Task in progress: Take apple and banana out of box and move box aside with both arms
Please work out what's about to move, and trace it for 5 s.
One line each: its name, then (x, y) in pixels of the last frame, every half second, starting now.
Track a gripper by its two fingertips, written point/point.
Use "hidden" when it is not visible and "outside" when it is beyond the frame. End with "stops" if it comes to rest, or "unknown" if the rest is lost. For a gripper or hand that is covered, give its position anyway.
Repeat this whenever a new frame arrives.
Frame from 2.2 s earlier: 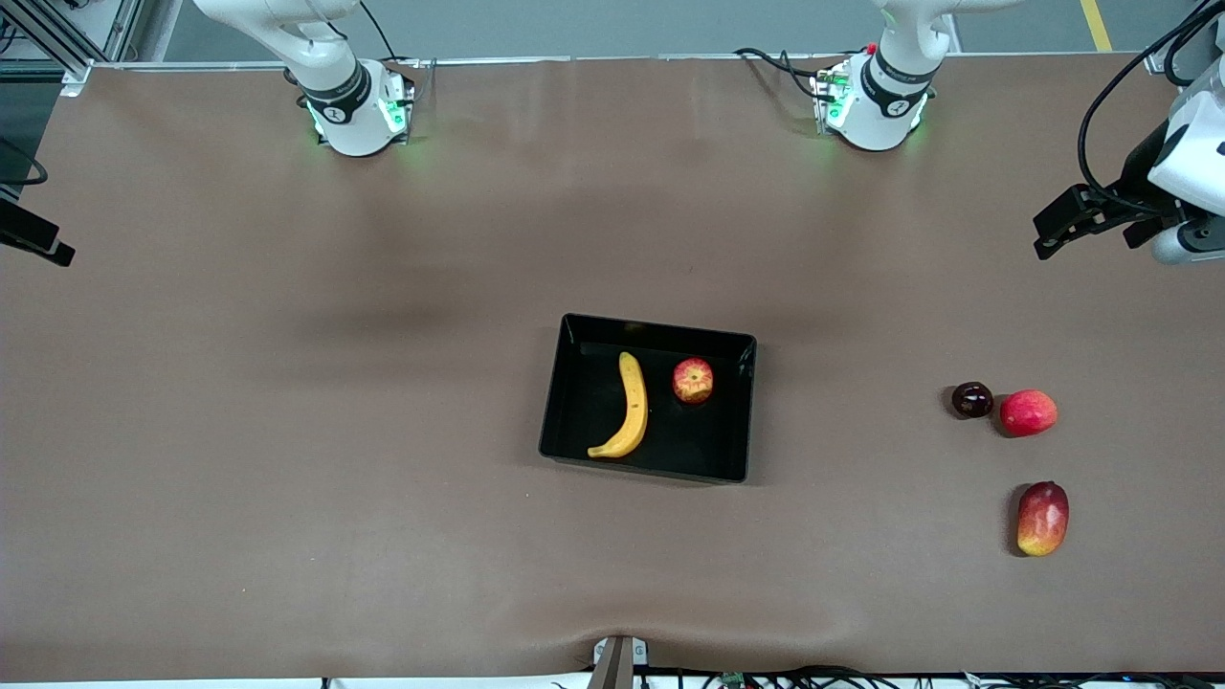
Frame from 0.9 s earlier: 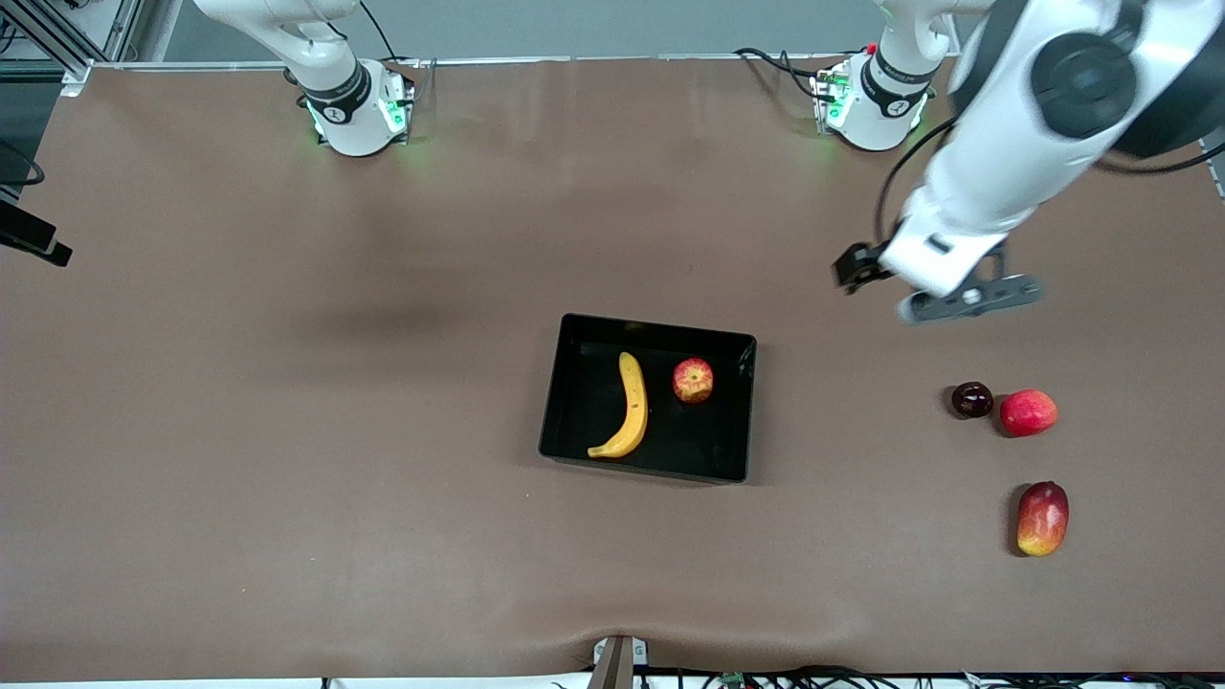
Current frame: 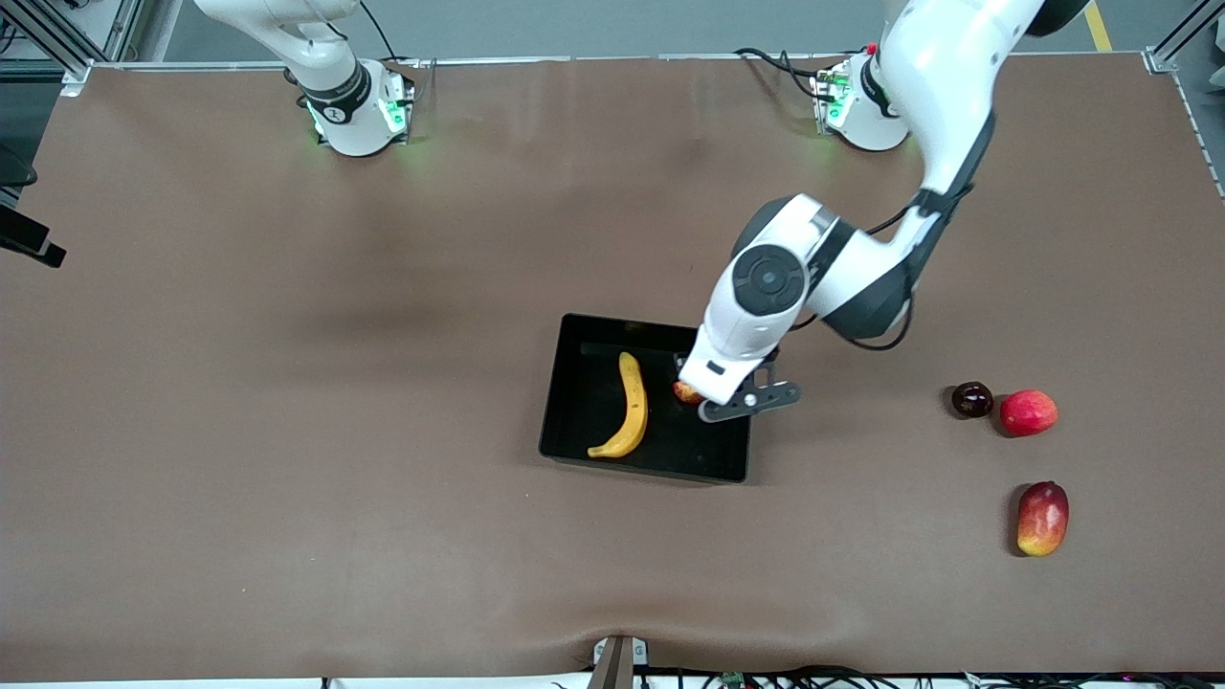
red-yellow apple: (693, 379) hidden hidden (716, 394) (779, 406) (880, 426) (933, 441) (933, 448) stops
robot's left gripper: (687, 377)/(742, 365) (673, 386)/(725, 377) (671, 385)/(715, 377) (676, 393)/(713, 387) (751, 410)/(795, 402) (871, 425)/(915, 422) (914, 445)/(954, 443) (922, 450)/(961, 448) (907, 454)/(953, 452) (924, 453)/(983, 451) (826, 421)/(888, 422)

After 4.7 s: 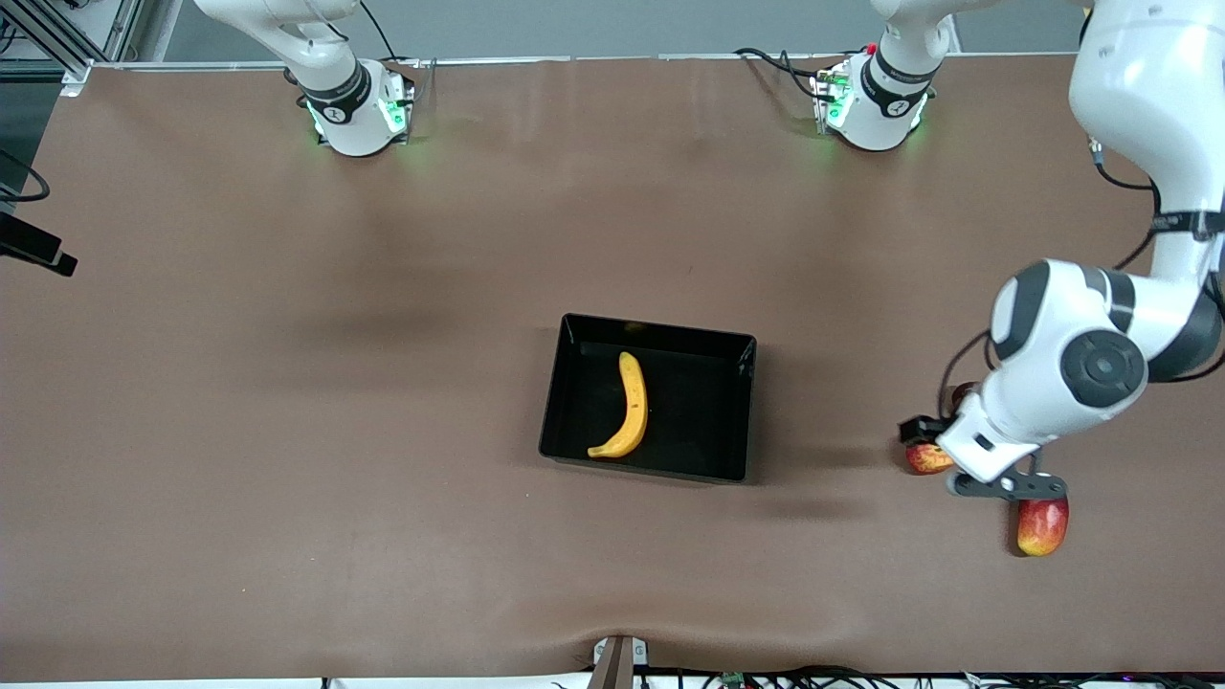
yellow banana: (628, 410) (628, 410) (628, 410) (629, 410) (629, 413) (628, 419) (669, 440) (756, 475) (856, 481) (956, 486) (985, 493)
robot's left gripper: (913, 443)/(975, 445) (765, 404)/(825, 401) (650, 389)/(704, 385) (625, 391)/(675, 391) (633, 391)/(657, 392) (633, 399)/(652, 400) (635, 421)/(656, 420) (761, 446)/(785, 445) (914, 448)/(938, 452) (989, 467)/(1013, 474) (983, 482)/(1006, 488)
robot's right gripper: outside/(71, 268) outside/(70, 268) (12, 272)/(86, 281) (33, 288)/(105, 298) (60, 312)/(128, 321) (152, 343)/(211, 346) (240, 355)/(299, 355) (392, 377)/(449, 384) (478, 399)/(531, 401) (515, 391)/(561, 395) (540, 396)/(548, 397)

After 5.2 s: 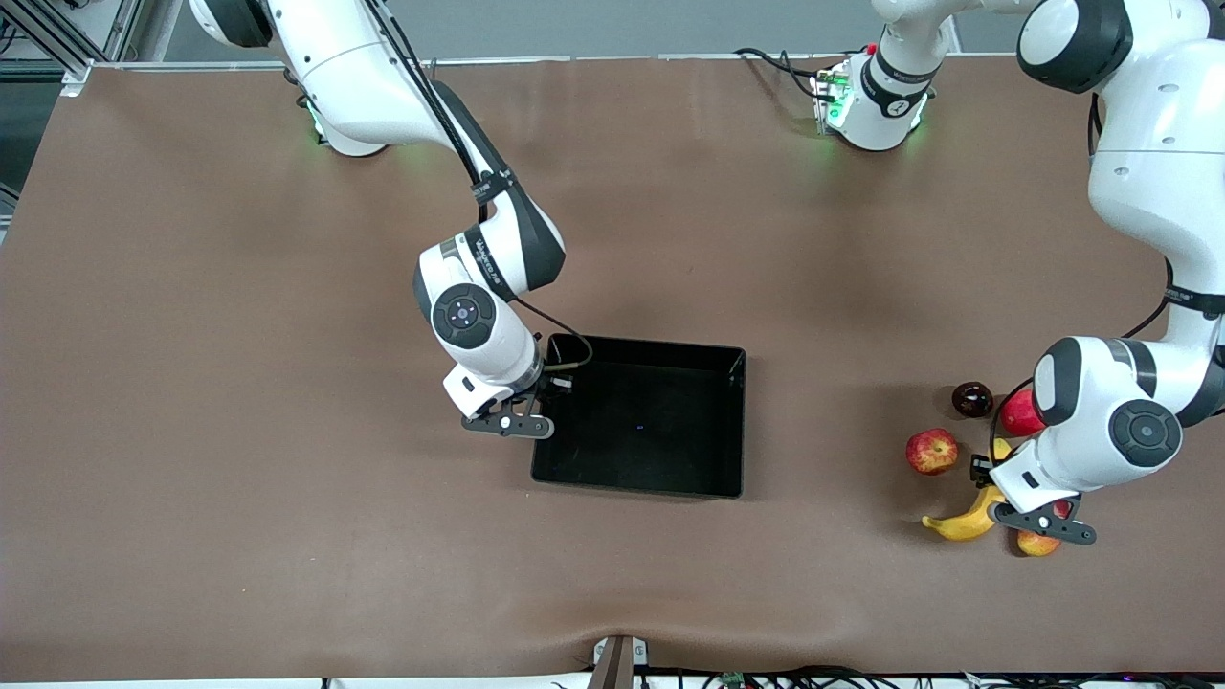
black rectangular box: (639, 415) (627, 421) (497, 430) (363, 414) (268, 379) stops
robot's left gripper: (981, 484)/(1003, 489) (979, 487)/(1025, 496) (1012, 473)/(1080, 483) (1048, 407)/(1124, 406) (1079, 371)/(1164, 366) (1095, 308)/(1184, 301) (1060, 286)/(1146, 278) (1054, 300)/(1139, 294) (1061, 314)/(1143, 307) stops
robot's right gripper: (544, 398)/(547, 398) (526, 398)/(529, 398) (389, 405)/(393, 406) (249, 400)/(252, 400) (168, 375)/(170, 374) (179, 370)/(181, 370) (166, 365)/(181, 365) (84, 409)/(137, 400) (6, 455)/(89, 428) (64, 356)/(143, 345) (15, 244)/(92, 240)

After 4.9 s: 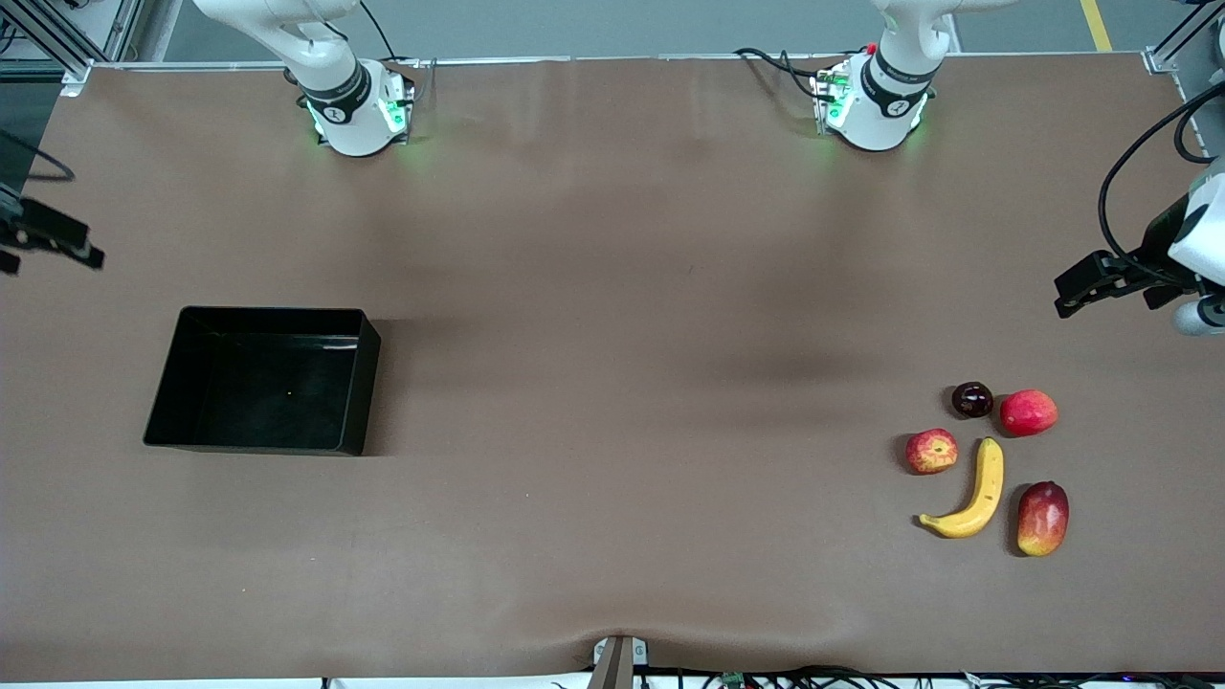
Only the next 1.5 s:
robot's left gripper: (1061, 312)/(1142, 304) (1065, 312)/(1147, 304) (1060, 307)/(1141, 298) (1046, 290)/(1126, 283)
robot's right gripper: (23, 268)/(101, 263) outside/(72, 229) stops

